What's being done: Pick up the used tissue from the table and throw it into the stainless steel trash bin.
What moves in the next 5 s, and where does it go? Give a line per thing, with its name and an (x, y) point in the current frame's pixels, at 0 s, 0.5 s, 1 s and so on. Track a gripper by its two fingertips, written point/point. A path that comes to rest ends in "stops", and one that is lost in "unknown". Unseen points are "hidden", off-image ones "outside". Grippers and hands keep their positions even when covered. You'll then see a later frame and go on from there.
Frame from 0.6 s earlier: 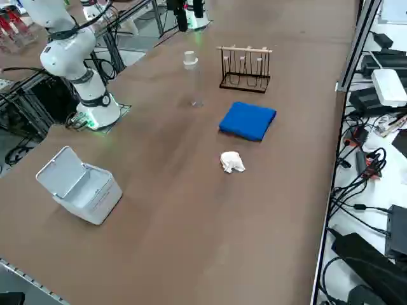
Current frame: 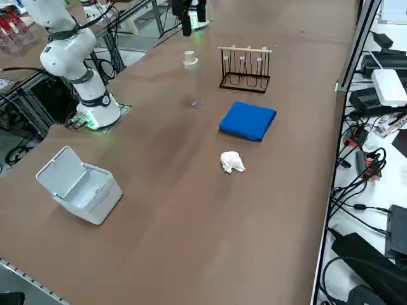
crumpled white tissue: (232, 162) (232, 162) (232, 162) (232, 162) (232, 162) (233, 162) (227, 161) (203, 154) (167, 157) (120, 170) (91, 179)
gripper: (187, 35)/(202, 22) (217, 69)/(225, 55) (234, 113)/(235, 97) (236, 143)/(237, 126) (231, 164)/(232, 148) (233, 169)/(233, 153) (233, 167)/(234, 160) (216, 159)/(217, 154) (165, 155)/(166, 149) (111, 169)/(114, 163) (87, 179)/(90, 174)

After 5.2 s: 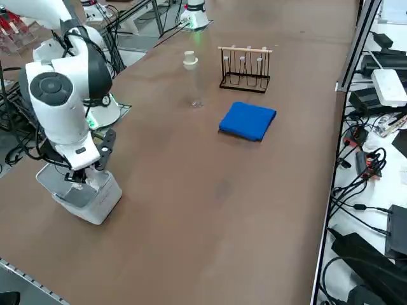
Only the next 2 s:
crumpled white tissue: (86, 182) (89, 185) (92, 188) (95, 190) (95, 190)
gripper: (83, 179)/(86, 173) (81, 183)/(87, 165) (108, 148)/(113, 123) (167, 95)/(168, 74) (189, 69)/(195, 51)

